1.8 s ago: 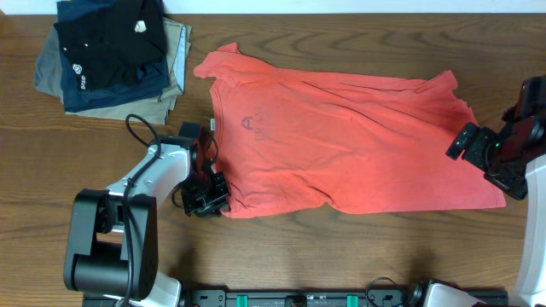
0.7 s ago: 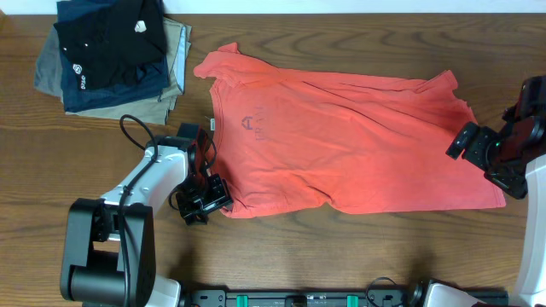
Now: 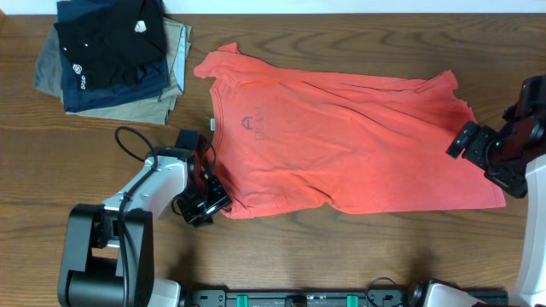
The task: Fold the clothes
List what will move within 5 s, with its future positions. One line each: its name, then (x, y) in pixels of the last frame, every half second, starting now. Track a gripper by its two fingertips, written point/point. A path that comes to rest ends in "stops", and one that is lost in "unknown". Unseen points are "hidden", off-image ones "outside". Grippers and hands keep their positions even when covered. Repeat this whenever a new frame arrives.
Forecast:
coral red t-shirt: (341, 141) (341, 141) (341, 141) (341, 141) (340, 142) (339, 143) (338, 144) (337, 150) (336, 156) (337, 151) (337, 147)
robot's left gripper: (213, 217)/(229, 206) (224, 215)/(238, 207) (226, 219)/(227, 218) (215, 216)/(216, 216) (212, 204)/(213, 204) (211, 207)/(212, 206) (209, 207)/(209, 207) (200, 215)/(201, 214) (202, 214)/(204, 214) (206, 183)/(207, 182) (190, 164)/(193, 163)
robot's right gripper: (452, 150)/(496, 178) (450, 150)/(494, 178) (450, 150)/(494, 178) (458, 163)/(492, 198) (473, 179)/(499, 217) (476, 191)/(495, 223) (480, 206)/(482, 209) (490, 209)/(490, 209) (495, 196)/(495, 196) (489, 170)/(489, 170) (487, 155)/(496, 168)

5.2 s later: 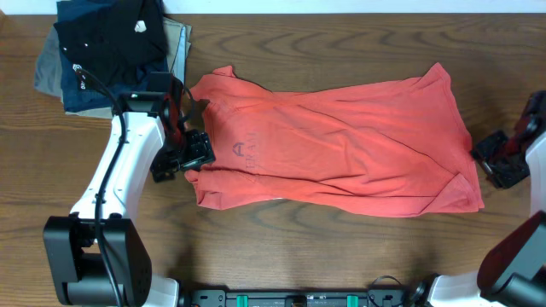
robot's left gripper: (176, 171)/(209, 160) (190, 185)/(206, 180) (220, 197)/(246, 185) (227, 192)/(251, 177) (237, 177)/(246, 171) (239, 151)/(253, 141) (235, 132)/(259, 120) (244, 182)/(265, 173) (233, 174)/(251, 166) (235, 170)/(253, 162) (238, 171)/(249, 166)
robot's right gripper: (475, 160)/(487, 176) (465, 166)/(479, 182) (463, 165)/(477, 182) stops

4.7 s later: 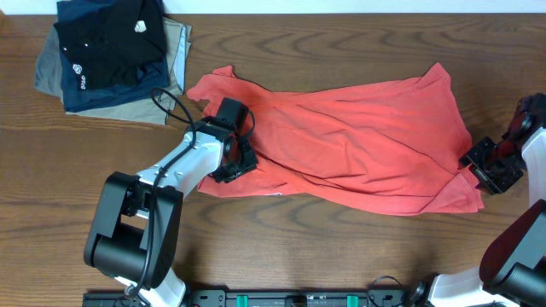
robot's left gripper: (238, 170)/(249, 165) (237, 172)/(248, 167) (237, 170)/(249, 164) (242, 168)/(254, 163) (242, 169)/(249, 166) (245, 167)/(245, 167) (236, 170)/(237, 169) (237, 156)/(238, 156) stops
robot's right gripper: (461, 169)/(477, 185) (461, 168)/(477, 185) (461, 168)/(477, 185) (461, 168)/(477, 185) (461, 168)/(477, 185) (461, 169)/(477, 185) (462, 174)/(474, 188) (457, 183)/(473, 199) (466, 167)/(480, 185) (453, 170)/(465, 184) (453, 173)/(462, 184)

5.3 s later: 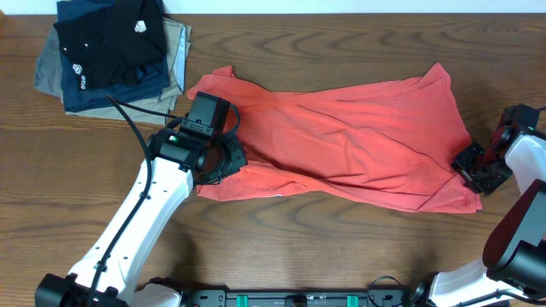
robot's left gripper: (235, 159)/(235, 159) (235, 159)/(235, 159) (235, 159)/(235, 159) (235, 159)/(235, 159) (235, 159)/(235, 159) (235, 159)/(235, 159) (238, 156)/(239, 156) (226, 140)/(227, 139) (231, 121)/(231, 120) (219, 116)/(235, 110) (208, 135)/(238, 125)
robot's right gripper: (454, 172)/(465, 184) (456, 172)/(465, 182) (456, 172)/(465, 182) (456, 173)/(464, 182) (457, 175)/(465, 184) (461, 180)/(461, 180) (472, 169)/(472, 169) (490, 138)/(490, 138) (491, 118)/(491, 118) (483, 104)/(492, 113) (465, 113)/(483, 129)

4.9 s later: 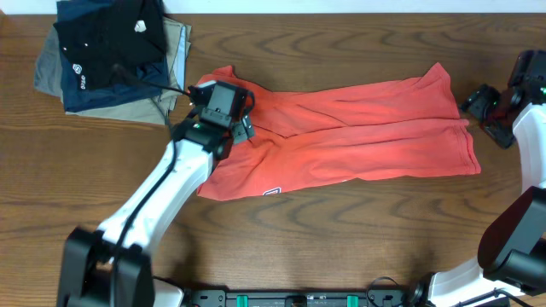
robot's left gripper: (204, 131)/(238, 120) (224, 171)/(237, 167) (187, 175)/(218, 158) (200, 155)/(214, 149) (210, 128)/(211, 128) (184, 136)/(210, 128) (185, 155)/(210, 147) (201, 153)/(203, 153) (204, 122)/(205, 122) (195, 105)/(217, 97) (194, 126)/(210, 120)
robot's right gripper: (467, 108)/(491, 130) (432, 146)/(444, 155) (424, 154)/(442, 167) stops

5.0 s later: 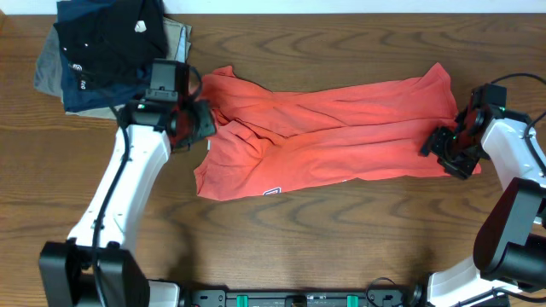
coral red t-shirt: (330, 134) (330, 134) (329, 135) (328, 136) (328, 138) (328, 138) (328, 138) (327, 148) (307, 169) stops
robot's left gripper: (197, 129)/(210, 124) (234, 165)/(235, 164) (227, 179)/(228, 178) (198, 194)/(198, 193) (190, 162)/(199, 159) (238, 165)/(239, 165) (226, 187)/(226, 187) (216, 195)/(217, 195) (184, 226)/(187, 225) (161, 178)/(195, 162) (171, 123)/(202, 113)
robot's right gripper: (422, 154)/(442, 168) (433, 153)/(433, 153) (431, 166)/(431, 166) (442, 184)/(442, 184) (466, 176)/(466, 176) (436, 156)/(436, 156) (430, 171)/(430, 171) (434, 184)/(434, 184) (454, 203)/(454, 203) (446, 173)/(465, 191) (427, 170)/(449, 185)

